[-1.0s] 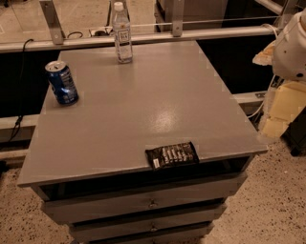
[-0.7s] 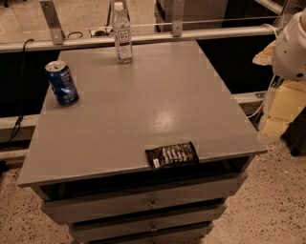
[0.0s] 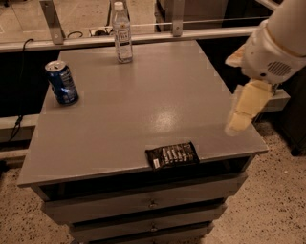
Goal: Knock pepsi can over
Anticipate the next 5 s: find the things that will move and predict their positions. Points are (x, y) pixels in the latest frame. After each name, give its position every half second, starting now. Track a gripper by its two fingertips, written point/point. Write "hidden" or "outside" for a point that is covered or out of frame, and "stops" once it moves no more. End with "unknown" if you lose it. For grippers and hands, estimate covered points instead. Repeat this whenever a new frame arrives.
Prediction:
blue Pepsi can: (62, 83) (62, 83) (62, 83) (62, 83) (62, 83) (61, 83) (58, 83) (61, 81) (74, 71) (99, 65) (128, 72)
robot gripper with yellow fingers: (231, 132)/(227, 62) (175, 126)/(178, 68) (132, 118)/(141, 67) (97, 110)/(110, 64) (68, 105)/(86, 63) (48, 103)/(68, 62) (34, 101)/(54, 66) (45, 90)/(54, 70) (61, 78)/(69, 58) (87, 74)/(93, 52) (120, 84)/(121, 61)

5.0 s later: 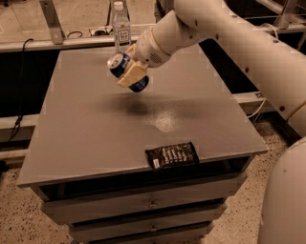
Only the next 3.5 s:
blue Pepsi can: (128, 72) (132, 80) (136, 87) (138, 93) (136, 97) (133, 101) stops
robot gripper with yellow fingers: (120, 84)/(121, 61) (124, 92)/(124, 69) (128, 100)/(127, 76) (132, 107)/(128, 82) (137, 114)/(128, 76) (146, 117)/(134, 68) (159, 109)/(149, 63) (181, 97)/(175, 49)

